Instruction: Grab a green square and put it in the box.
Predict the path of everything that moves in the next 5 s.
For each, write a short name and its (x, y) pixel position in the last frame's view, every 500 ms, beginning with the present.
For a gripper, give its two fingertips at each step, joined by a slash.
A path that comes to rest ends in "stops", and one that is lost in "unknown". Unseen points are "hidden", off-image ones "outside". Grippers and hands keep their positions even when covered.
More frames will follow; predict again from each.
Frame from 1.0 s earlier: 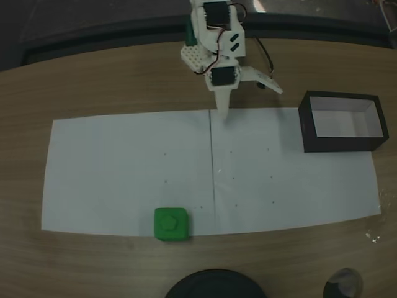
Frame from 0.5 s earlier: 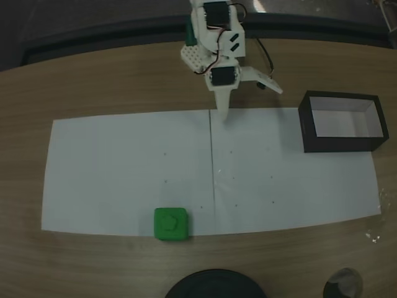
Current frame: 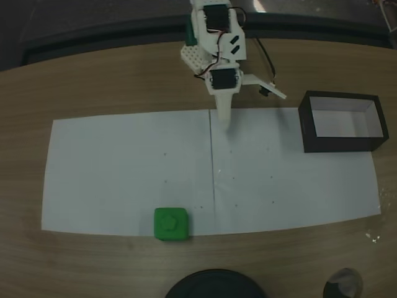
green cube block: (171, 224) (171, 224) (171, 224) (171, 224) (171, 224) (180, 219) (352, 120) (359, 84) (348, 101) (338, 119) (338, 119)
white robot gripper: (225, 129)/(225, 125) (207, 120)/(208, 123) (192, 164)/(195, 155) (177, 209)/(183, 187) (162, 253)/(171, 219) (174, 236)/(180, 211) (372, 127)/(339, 112) (373, 86)/(347, 88) (370, 91)/(345, 91) (367, 96)/(342, 94) (283, 67)/(279, 68)

